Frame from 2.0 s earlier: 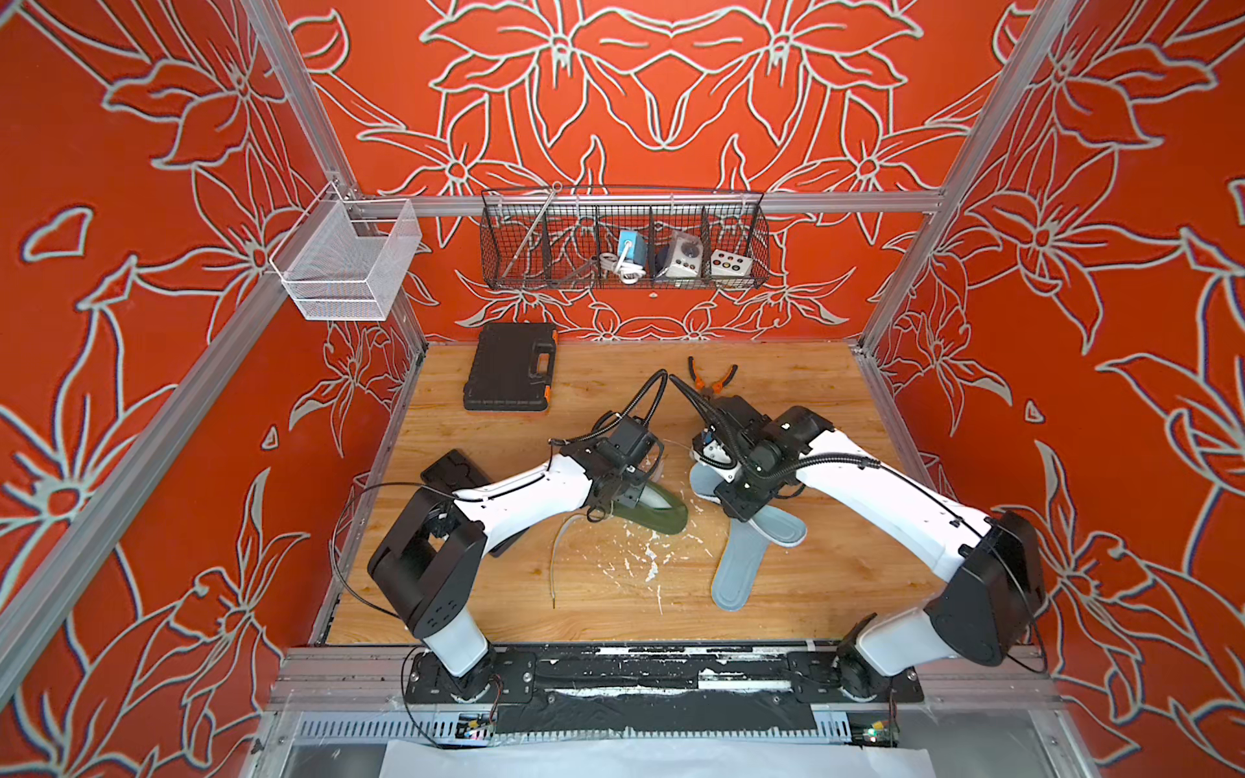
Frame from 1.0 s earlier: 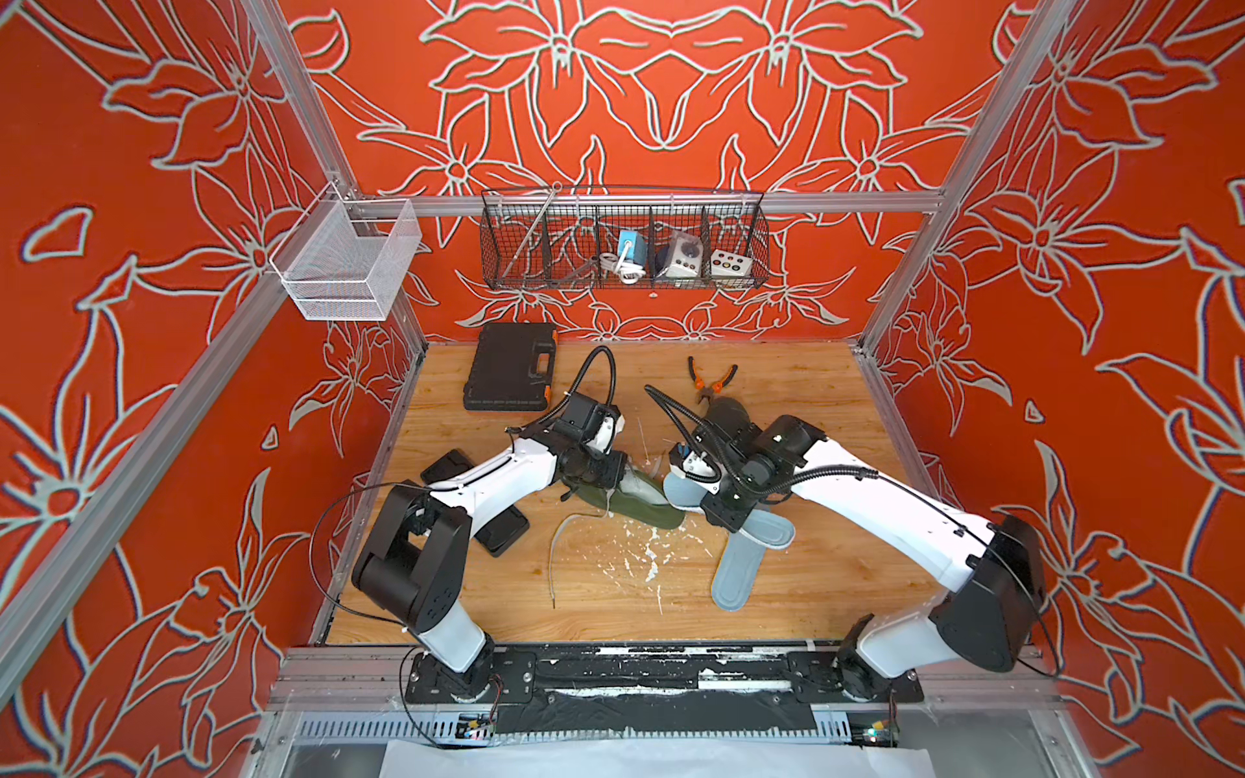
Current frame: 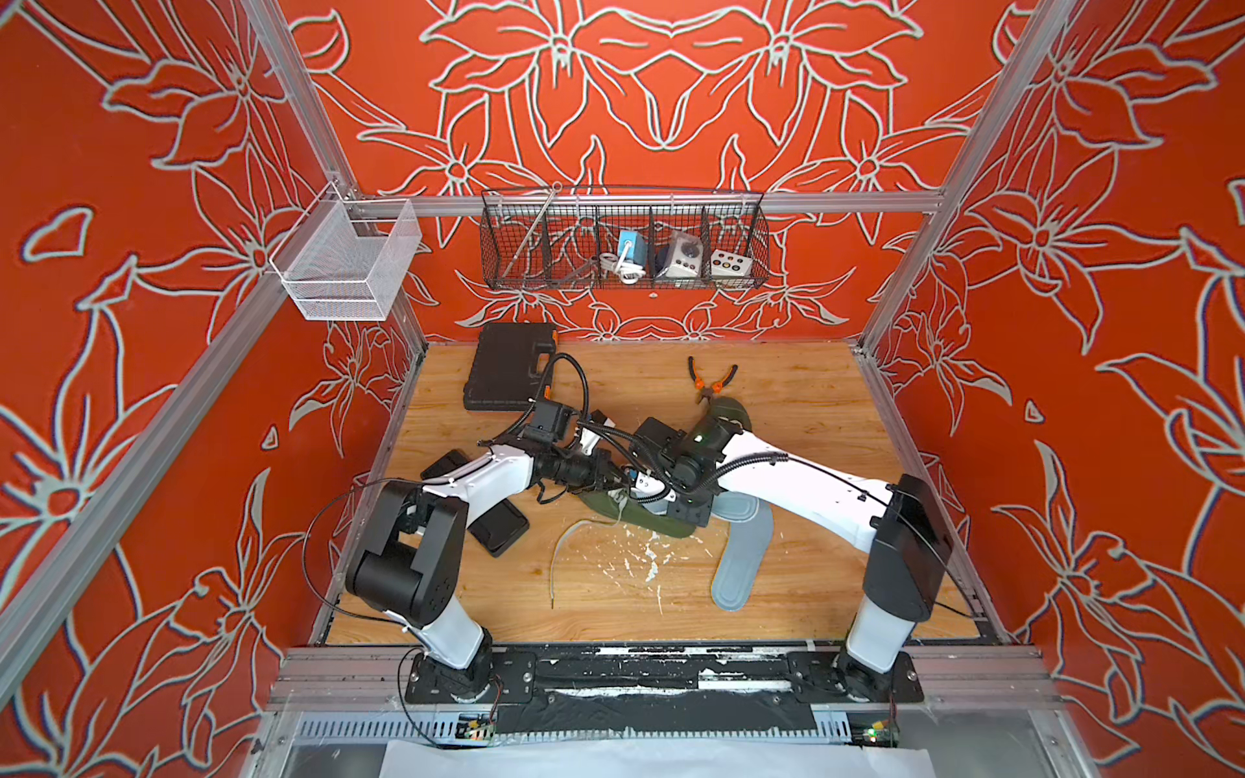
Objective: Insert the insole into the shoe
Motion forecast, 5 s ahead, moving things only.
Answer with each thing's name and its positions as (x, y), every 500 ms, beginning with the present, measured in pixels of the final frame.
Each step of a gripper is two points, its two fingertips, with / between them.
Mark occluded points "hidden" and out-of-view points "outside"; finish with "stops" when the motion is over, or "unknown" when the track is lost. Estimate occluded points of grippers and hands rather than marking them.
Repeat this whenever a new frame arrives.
grey-blue insole: (694, 504) (685, 504) (681, 504) (679, 504) stops
robot's right gripper: (689, 512)/(692, 498) (684, 518)/(686, 505) (693, 513)/(694, 502) (696, 508)/(696, 501) (686, 510)/(686, 506) (674, 517)/(675, 513) (670, 528)/(672, 525) (664, 531)/(667, 528) (652, 528)/(654, 525) (654, 519)/(657, 515) (649, 523)/(661, 505)

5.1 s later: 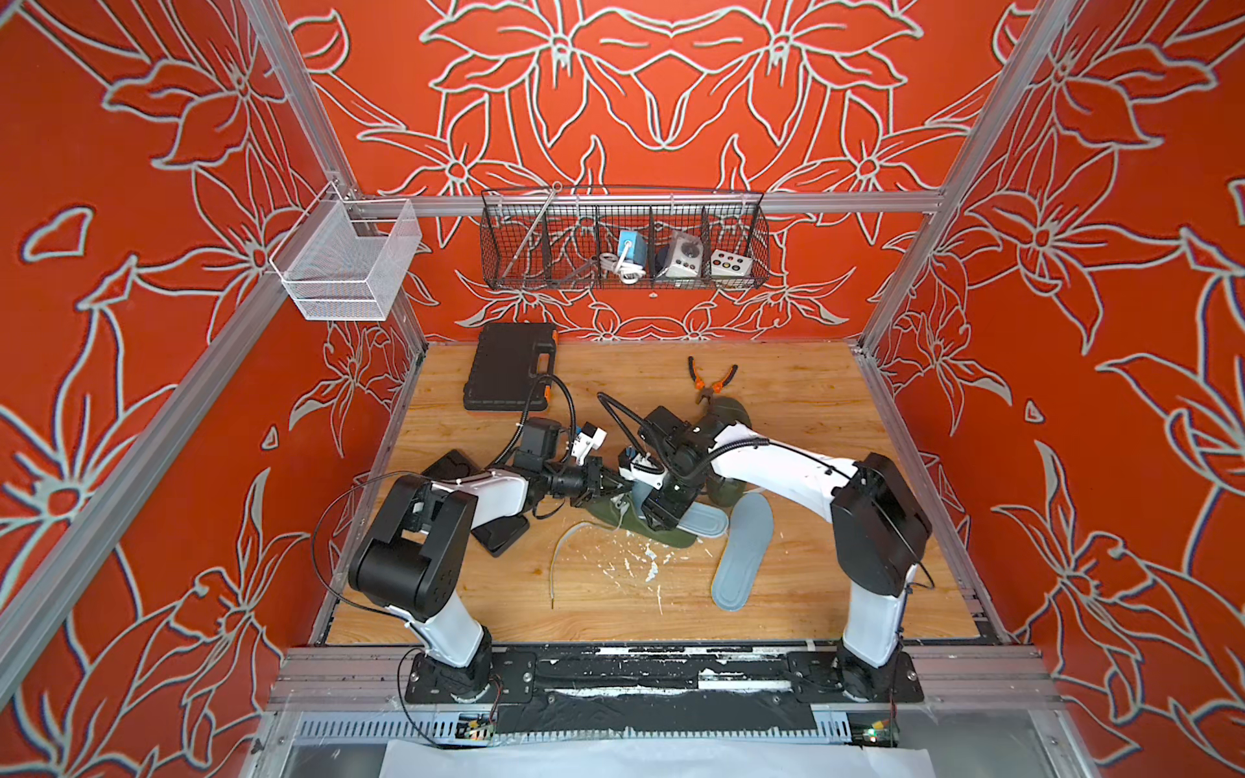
grey-blue insole: (675, 512) (678, 512) (678, 512) (671, 509) (659, 504) (651, 504) (642, 502) stops
robot's right gripper: (652, 527)/(668, 504) (679, 538)/(697, 510) (696, 535)/(704, 522) (696, 528)/(697, 525) (679, 514)/(680, 512) (668, 515)/(670, 513) (651, 509)/(653, 508) (648, 515)/(650, 513) (647, 523)/(667, 504) (661, 523)/(670, 514) (656, 519)/(657, 518)

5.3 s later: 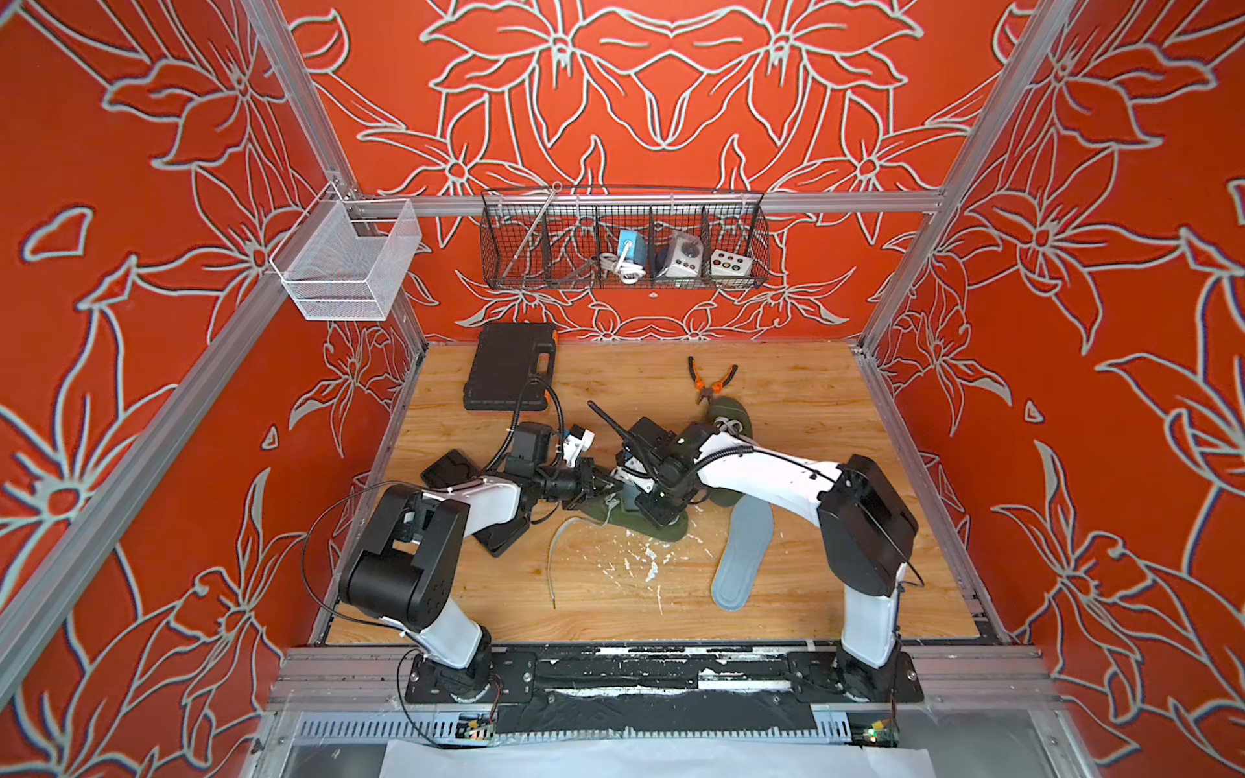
green shoe with white laces: (632, 510) (630, 508) (628, 507) (627, 506) (628, 506) (625, 504) (624, 504) (626, 487) (633, 484) stops
robot's left gripper: (622, 488)/(622, 488) (620, 489)/(620, 489) (620, 490)/(620, 490) (620, 490)/(620, 490) (619, 491)/(619, 491) (614, 480)/(622, 476) (597, 468)/(611, 464) (589, 492)/(605, 489) (603, 485)/(621, 484) (622, 480)/(638, 481) (626, 479)/(636, 479)
robot's right gripper: (656, 516)/(657, 516) (653, 513)/(671, 497) (671, 511)/(680, 506) (667, 505)/(672, 503) (666, 508)/(672, 505) (666, 515)/(677, 509) (660, 499)/(674, 487) (667, 496)/(667, 496) (646, 501)/(661, 499) (686, 493)/(704, 493) (706, 490)/(725, 492)

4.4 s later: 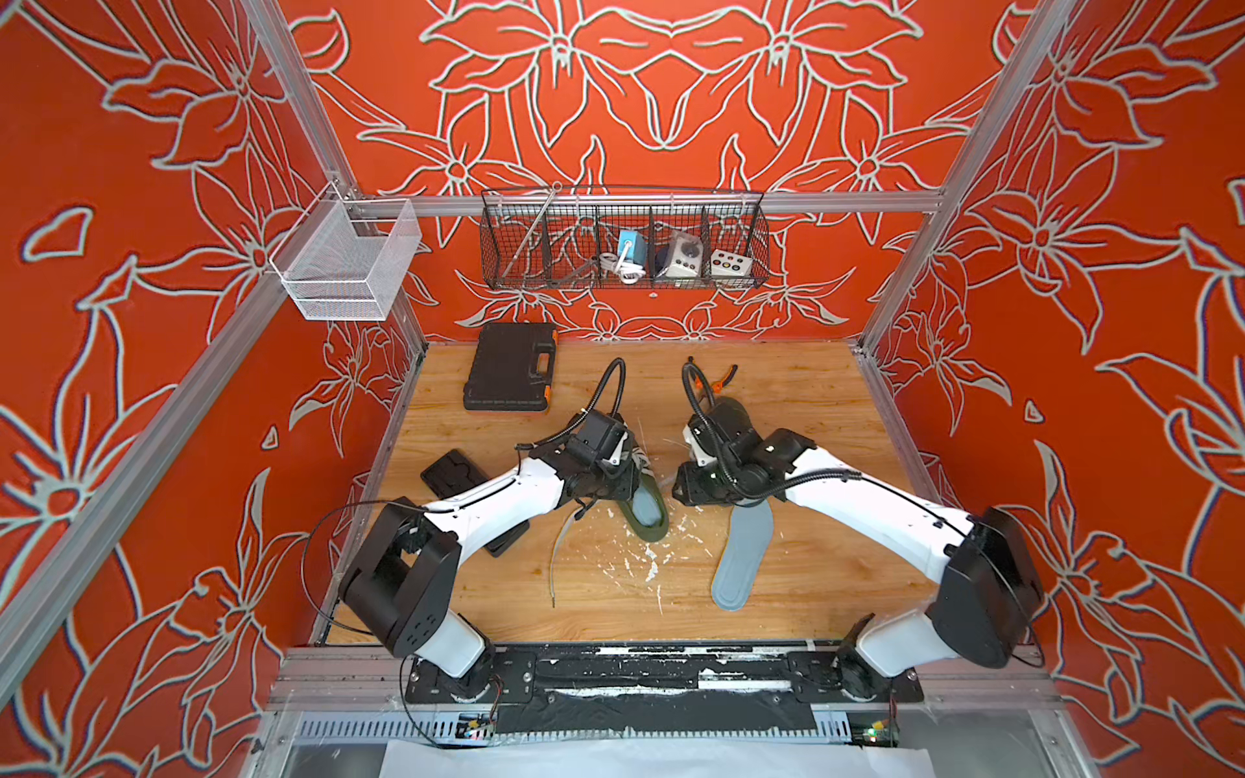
grey-blue insole: (741, 550) (741, 550) (741, 550) (741, 550) (741, 550) (741, 550) (743, 550) (759, 533) (737, 500) (718, 482) (721, 482)
robot's left gripper: (621, 483)/(636, 483) (624, 479)/(638, 479) (635, 480)/(635, 480) (636, 479)/(636, 479) (633, 466)/(649, 464) (661, 464)/(679, 466) (674, 456)/(692, 458) (696, 453)/(713, 454) (706, 436)/(722, 435) (704, 432)/(719, 430) (690, 439)/(705, 436)
robot's right gripper: (675, 493)/(694, 492) (705, 491)/(724, 493) (711, 490)/(729, 491) (714, 500)/(733, 501) (752, 523)/(772, 529) (761, 548)/(775, 555) (759, 548)/(763, 550) (780, 531)/(780, 531) (767, 469)/(767, 469) (737, 469)/(737, 469) (740, 472)/(740, 472)

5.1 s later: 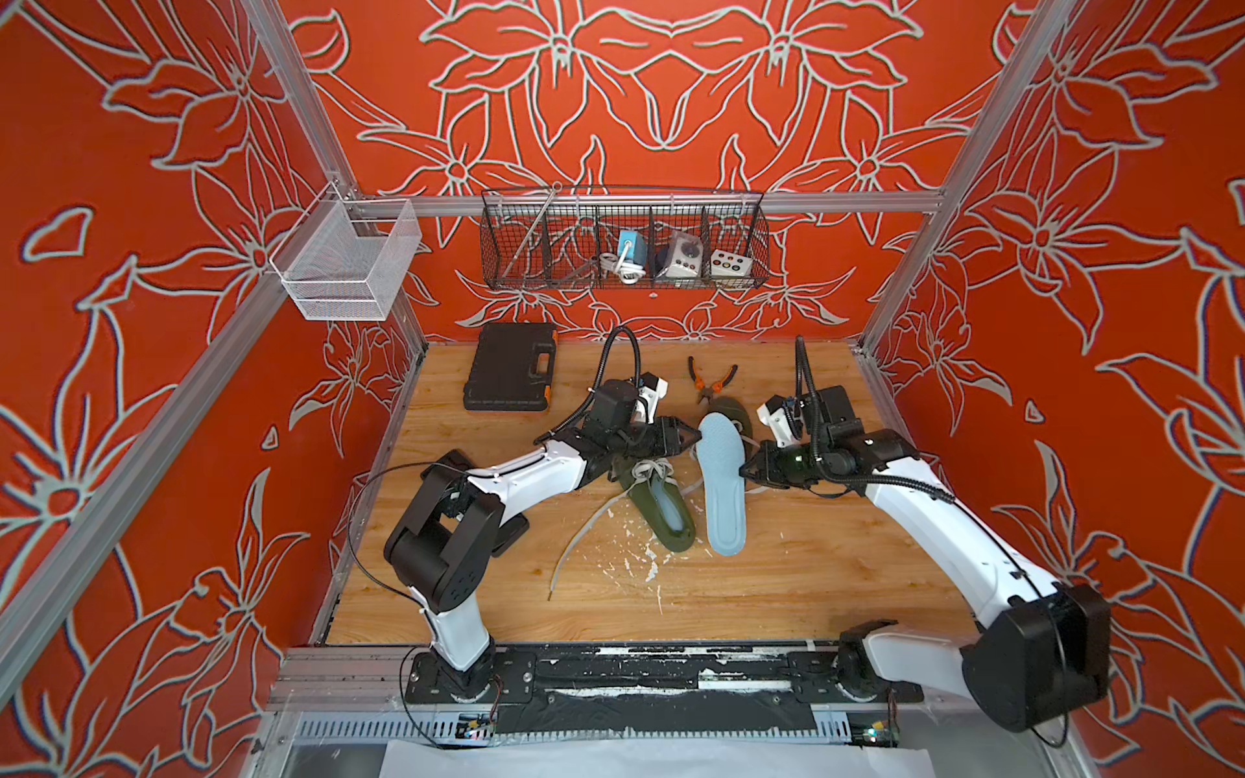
green shoe with white laces: (728, 451) (728, 451) (728, 451) (728, 451) (728, 451) (728, 451) (728, 451) (728, 451) (728, 451) (717, 461) (719, 485)
grey-blue insole: (722, 482) (710, 477) (712, 470) (713, 468) (720, 465) (738, 467) (757, 469) (796, 462) stops
robot's left gripper: (685, 439)/(700, 436) (701, 436)/(706, 435) (703, 429)/(703, 429) (696, 433)/(696, 433) (698, 430)/(698, 430) (693, 436)/(700, 426) (681, 423)/(696, 415) (703, 408)/(720, 412) (710, 426)/(720, 428) (709, 439)/(709, 439) (707, 467)/(722, 465)
robot's right gripper: (740, 472)/(740, 472) (725, 465)/(725, 465) (711, 462)/(743, 452) (695, 465)/(731, 447) (685, 467)/(721, 449) (694, 471)/(716, 459) (743, 467)/(757, 464) (785, 456)/(800, 456) stops

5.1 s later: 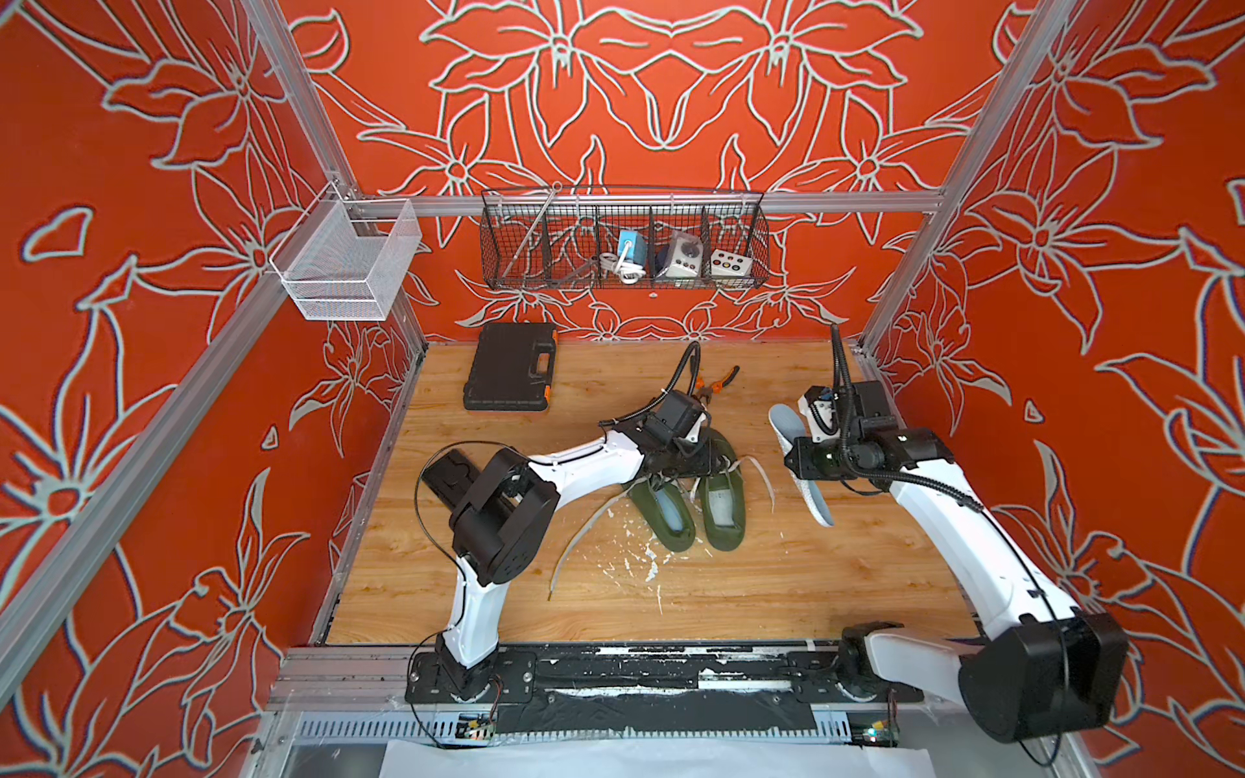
grey-blue insole: (802, 463) (802, 465) (809, 467) (833, 465) (833, 465) (833, 465) (833, 467) (822, 473) (804, 485) (793, 497) (784, 506)
robot's left gripper: (706, 465)/(724, 464) (721, 447)/(730, 456) (713, 468)/(721, 481) (714, 480)/(723, 496) (711, 479)/(720, 497) (713, 477)/(720, 490) (726, 470)/(726, 470) stops
robot's right gripper: (787, 461)/(796, 461) (787, 462)/(797, 463) (794, 465)/(803, 465) (819, 461)/(828, 462) (818, 461)/(826, 462) (816, 462)/(825, 464) (816, 463)/(824, 464) (809, 468)/(816, 469) (790, 487)/(796, 485) (781, 505)/(784, 503) (773, 515)/(776, 514)

